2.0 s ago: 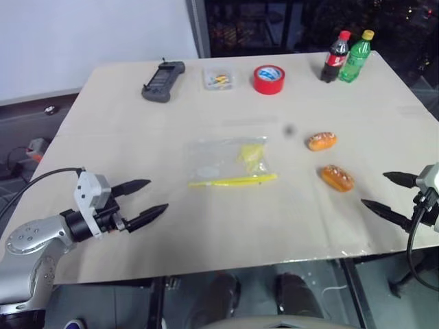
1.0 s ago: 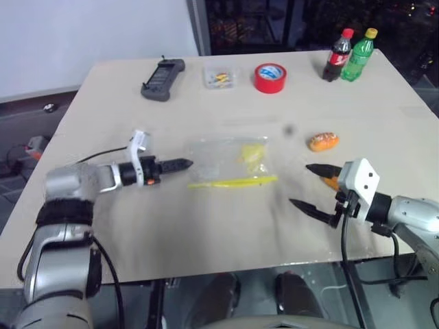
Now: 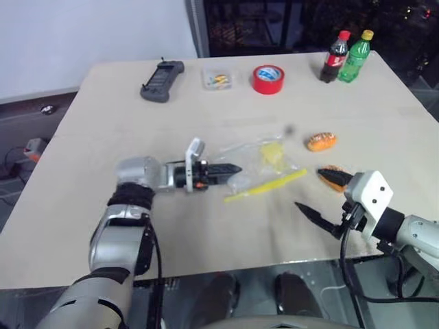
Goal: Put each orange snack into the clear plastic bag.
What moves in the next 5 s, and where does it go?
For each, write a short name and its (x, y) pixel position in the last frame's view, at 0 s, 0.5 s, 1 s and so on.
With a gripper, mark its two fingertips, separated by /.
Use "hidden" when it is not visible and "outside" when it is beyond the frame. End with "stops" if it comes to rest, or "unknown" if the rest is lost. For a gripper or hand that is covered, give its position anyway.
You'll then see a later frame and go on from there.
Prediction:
clear plastic bag with yellow zipper: (260, 167) (268, 168) (264, 142) (258, 132) (266, 125) (259, 117) (259, 116) (259, 115) (261, 119) (253, 120) (248, 122)
orange bread snack: (335, 178) (337, 178) (336, 178) (335, 178) (331, 175) (329, 174) (327, 174) (326, 173) stops
orange bread snack: (322, 142) (322, 142) (320, 141) (320, 141) (315, 140) (312, 138) (311, 138) stops
left gripper: (242, 169)/(239, 172) (252, 170)/(249, 172) (256, 136)/(254, 138) (249, 127)/(248, 130) (229, 135)/(228, 139) (232, 123)/(254, 147) (236, 122)/(251, 138) (239, 120)/(248, 129) (239, 117)/(241, 120) (235, 118)/(237, 121) (233, 118)/(235, 121)
right gripper: (317, 171)/(294, 202) (317, 164)/(292, 195) (303, 143)/(278, 169) (289, 135)/(287, 138) (301, 110)/(299, 113) (289, 107)/(287, 110) (286, 106)/(284, 109) (282, 106)/(280, 109) (284, 110)/(281, 113) (268, 111)/(266, 114) (255, 112)/(253, 115)

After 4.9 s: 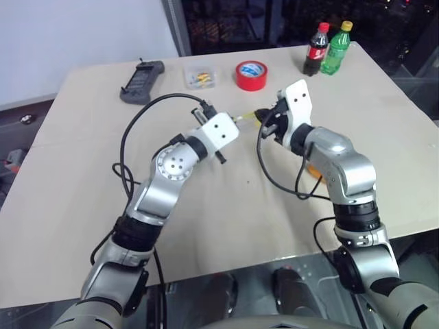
clear plastic bag with yellow zipper: (248, 121) (248, 123) (248, 136) (241, 136) (234, 136) (228, 134) (230, 134) (240, 137) (237, 138) (233, 138) (232, 138)
orange bread snack: (324, 173) (324, 173) (324, 173) (323, 172) (322, 171) (327, 173) (324, 167) (259, 145) (255, 143) (251, 141) (249, 138)
left gripper: (233, 119)/(235, 121) (235, 118)/(238, 121) (239, 135)/(241, 138) (228, 140)/(231, 143) (217, 144)/(220, 148) (214, 144)/(216, 147) (217, 143)/(219, 147) (228, 149)/(230, 153) (220, 148)/(223, 152) (213, 147)/(216, 150) (209, 147)/(212, 149)
right gripper: (256, 111)/(254, 114) (250, 115)/(249, 118) (254, 132)/(252, 135) (261, 127)/(255, 142) (268, 122)/(257, 150) (329, 154)/(311, 175) (329, 164)/(319, 173) (265, 144)/(255, 152) (279, 138)/(265, 145) (293, 132)/(275, 138) (300, 129)/(280, 134)

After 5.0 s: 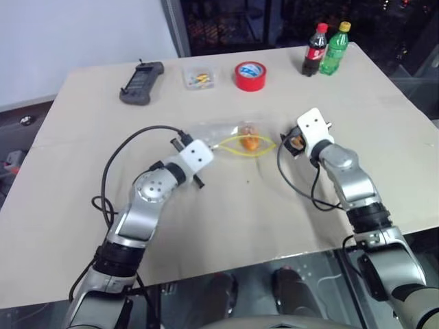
clear plastic bag with yellow zipper: (232, 138) (232, 138) (232, 137) (232, 137) (230, 137) (226, 141) (226, 141) (226, 139) (222, 139) (217, 141) (215, 141)
orange bread snack: (249, 138) (249, 138) (250, 138) (250, 138) (249, 138) (231, 138) (226, 138) (225, 138) (219, 137) stops
orange bread snack: (305, 139) (311, 138) (317, 136) (318, 134) (271, 141) (231, 143) (228, 146) (226, 146) (225, 146) (222, 149) (222, 149)
left gripper: (209, 147)/(212, 149) (210, 146)/(213, 149) (211, 146)/(213, 148) (211, 145)/(214, 148) (213, 147)/(216, 150) (221, 154)/(223, 158) (219, 156)/(221, 159) (211, 150)/(214, 154) (211, 154)/(213, 157) (206, 157)/(208, 160) (206, 156)/(209, 159)
right gripper: (300, 129)/(280, 134) (309, 129)/(293, 135) (318, 130)/(306, 137) (321, 130)/(313, 138) (279, 136)/(269, 144) (239, 139)/(229, 146) (244, 138)/(225, 158) (259, 127)/(246, 154) (244, 128)/(241, 150) (245, 136)/(244, 139) (240, 130)/(238, 135)

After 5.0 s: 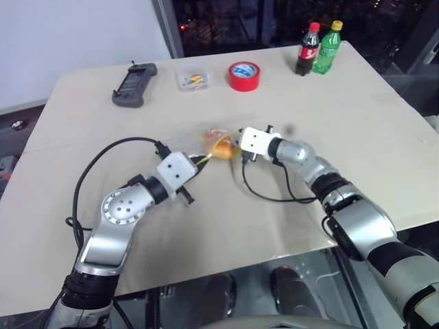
clear plastic bag with yellow zipper: (215, 141) (231, 130) (237, 132) (243, 134) (248, 151) (249, 158) (250, 158) (255, 160) (256, 158) (254, 145) (250, 143)
orange bread snack: (217, 139) (233, 129) (243, 132) (254, 135) (260, 141) (261, 143) (262, 143) (268, 143) (268, 143) (269, 144) (263, 147)
orange bread snack: (222, 149) (235, 132) (239, 134) (243, 135) (247, 145) (248, 150) (249, 150) (254, 151) (254, 151) (252, 146) (247, 145)
left gripper: (206, 156)/(209, 159) (209, 136)/(211, 140) (209, 131)/(212, 134) (210, 125)/(212, 128) (209, 123)/(212, 126) (210, 142)/(216, 148) (229, 164)/(237, 185) (238, 180)/(243, 202) (246, 181)/(248, 191) (233, 159)/(235, 164) (224, 143)/(226, 147)
right gripper: (240, 130)/(238, 135) (254, 104)/(252, 108) (268, 108)/(265, 121) (282, 111)/(277, 134) (292, 114)/(285, 141) (292, 125)/(286, 152) (291, 130)/(285, 156) (302, 150)/(294, 177) (296, 162)/(287, 190) (291, 154)/(280, 181) (293, 137)/(282, 163)

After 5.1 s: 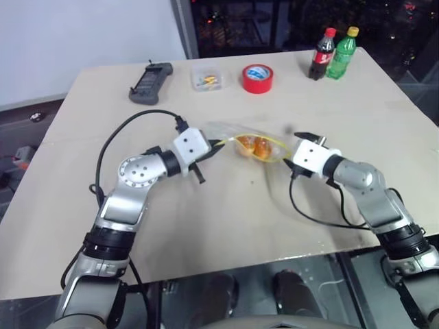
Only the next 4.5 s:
clear plastic bag with yellow zipper: (250, 143) (249, 141) (264, 104) (268, 134) (271, 139) (271, 139) (271, 140) (272, 138) (270, 131) (271, 112)
orange bread snack: (262, 148) (263, 145) (273, 112) (269, 135) (271, 144) (271, 144) (271, 144) (272, 143) (274, 140) (274, 112)
orange bread snack: (246, 145) (246, 143) (252, 114) (246, 140) (248, 148) (247, 148) (246, 148) (248, 147) (248, 143) (247, 112)
left gripper: (222, 141)/(225, 144) (219, 138)/(222, 142) (227, 83)/(229, 87) (233, 128)/(235, 132) (240, 131)/(241, 136) (240, 132)/(241, 137) (239, 132)/(240, 137) (240, 133)/(241, 138) (238, 117)/(240, 121) (233, 103)/(235, 108)
right gripper: (294, 134)/(283, 158) (285, 141)/(283, 145) (307, 82)/(306, 88) (306, 134)/(300, 149) (252, 121)/(249, 137) (247, 126)/(246, 138) (246, 130)/(245, 137) (251, 132)/(251, 138) (313, 106)/(312, 111) (320, 104)/(319, 110)

